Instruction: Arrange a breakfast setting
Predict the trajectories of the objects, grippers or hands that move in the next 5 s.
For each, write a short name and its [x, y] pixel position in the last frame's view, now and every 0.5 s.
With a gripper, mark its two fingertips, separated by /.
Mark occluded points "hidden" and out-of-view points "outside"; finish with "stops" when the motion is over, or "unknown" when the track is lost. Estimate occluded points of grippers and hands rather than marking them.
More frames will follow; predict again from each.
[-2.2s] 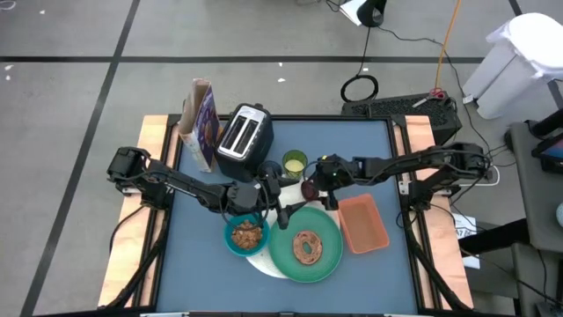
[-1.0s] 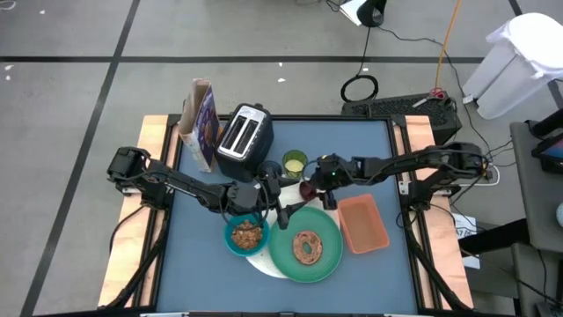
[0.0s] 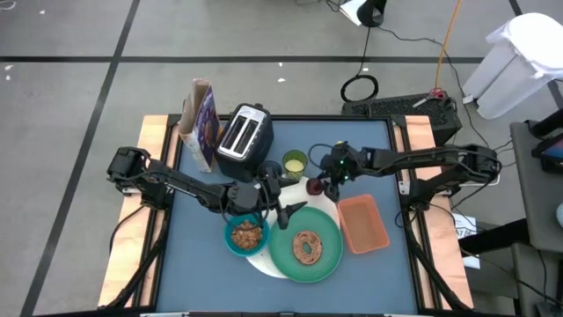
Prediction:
robot's right gripper: [315, 188]/[318, 178] [317, 192]/[321, 184] [318, 188]/[323, 182] [321, 191]/[326, 186] [320, 189]/[325, 184] [320, 189]/[325, 184] [321, 189]/[325, 184] [320, 188]/[326, 181] stops

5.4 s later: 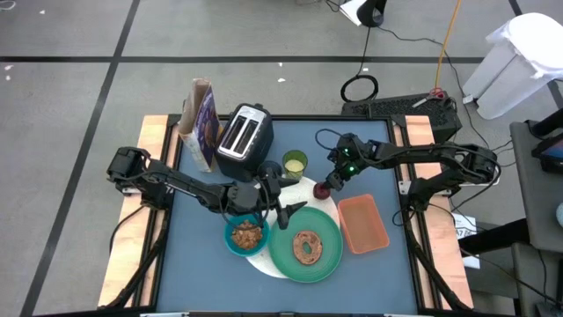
robot's left gripper: [299, 182]/[307, 202] [299, 182]/[307, 202] [299, 182]/[307, 202] [298, 179]/[306, 199] [271, 183]/[281, 198] [245, 183]/[261, 187] [251, 174]/[268, 176] [251, 170]/[268, 171] [253, 169]/[266, 169] stops
robot's right gripper: [321, 186]/[326, 179] [321, 186]/[326, 179] [321, 184]/[326, 178] [324, 171]/[328, 163] [329, 166]/[331, 158] stops

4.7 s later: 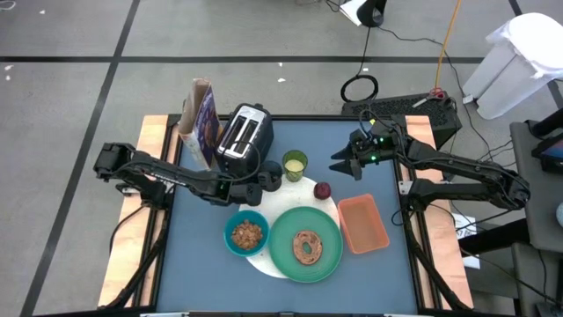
metal spoon: [262, 173] [262, 173] [262, 173] [263, 173] [264, 168] [268, 156] [282, 145] [296, 139] [306, 138] stops
robot's left gripper: [257, 170]/[262, 170] [258, 170]/[261, 170] [259, 170]/[259, 170] [260, 168]/[260, 168] [262, 162]/[262, 162] [259, 153]/[260, 153] [268, 136]/[268, 136] [279, 135]/[279, 135] [285, 142]/[285, 142] [290, 148]/[290, 148] [293, 153]/[293, 153]
robot's right gripper: [329, 166]/[331, 158] [329, 166]/[331, 158] [329, 166]/[331, 158] [329, 166]/[331, 158] [329, 166]/[331, 158] [329, 166]/[331, 158] [323, 164]/[321, 153] [311, 163]/[307, 150] [311, 157]/[306, 144] [312, 148]/[308, 136] [309, 145]/[307, 134]

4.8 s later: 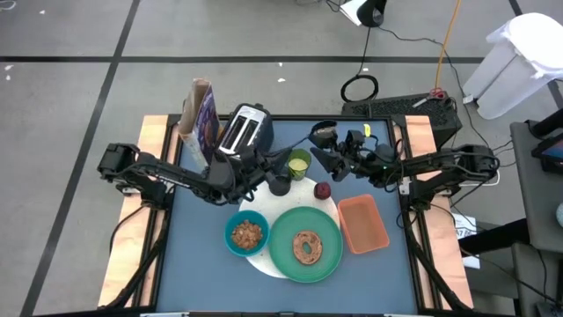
metal spoon: [308, 137] [309, 146] [311, 149] [311, 149] [311, 151] [310, 161] [313, 172] [316, 183] [303, 188] [300, 186] [299, 186]
robot's left gripper: [292, 151]/[292, 151] [294, 155]/[294, 155] [294, 157]/[295, 158] [294, 157]/[295, 158] [297, 162]/[298, 164] [295, 176]/[300, 184] [299, 194]/[301, 203] [300, 180]/[303, 188] [299, 181]/[302, 189] [296, 189]/[300, 196] [297, 192]/[298, 193]
robot's right gripper: [312, 145]/[309, 133] [310, 142]/[308, 132] [309, 139]/[308, 135] [308, 139]/[307, 137] [307, 138]/[306, 136] [305, 142]/[305, 140] [317, 150]/[317, 147] [311, 163]/[311, 160] [299, 168]/[299, 166] [294, 169]/[294, 166] [293, 169]/[294, 166]

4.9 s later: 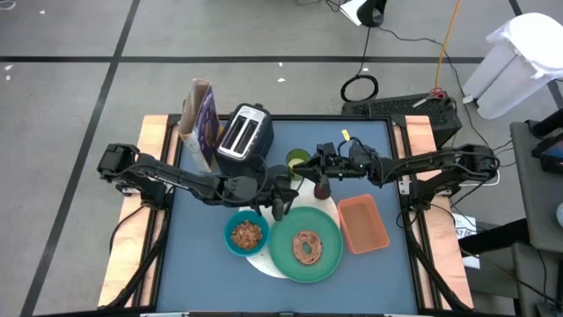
metal spoon: [299, 186] [299, 186] [298, 187] [295, 182] [266, 174] [229, 183] [221, 198] [217, 211] [219, 220] [223, 224] [225, 226]
robot's left gripper: [297, 192]/[298, 194] [297, 192]/[297, 192] [297, 193]/[297, 193] [294, 189]/[294, 190] [261, 181]/[261, 181] [222, 198]/[223, 198] [215, 212]/[215, 212] [213, 226]/[213, 226] [217, 232]/[218, 232] [222, 235]/[222, 235] [223, 235]/[223, 235]
robot's right gripper: [294, 170]/[293, 168] [294, 167]/[294, 165] [294, 174]/[293, 168] [305, 175]/[303, 161] [319, 177]/[317, 162] stops

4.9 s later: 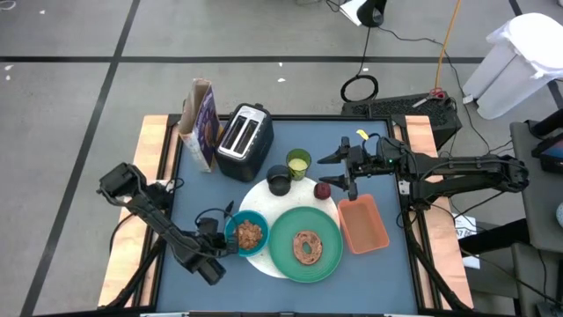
robot's left gripper: [223, 235]/[223, 235] [222, 236]/[223, 236] [220, 236]/[224, 236] [211, 233]/[216, 234] [212, 229]/[216, 233] [232, 192]/[234, 199] [214, 161]/[216, 169] [210, 150]/[211, 153] [207, 156]/[207, 156] [206, 161]/[206, 161] [214, 168]/[214, 168]
robot's right gripper: [320, 178]/[318, 163] [320, 178]/[318, 163] [320, 178]/[318, 163] [320, 178]/[318, 163] [320, 178]/[318, 163] [327, 174]/[325, 159] [348, 172]/[345, 156] stops

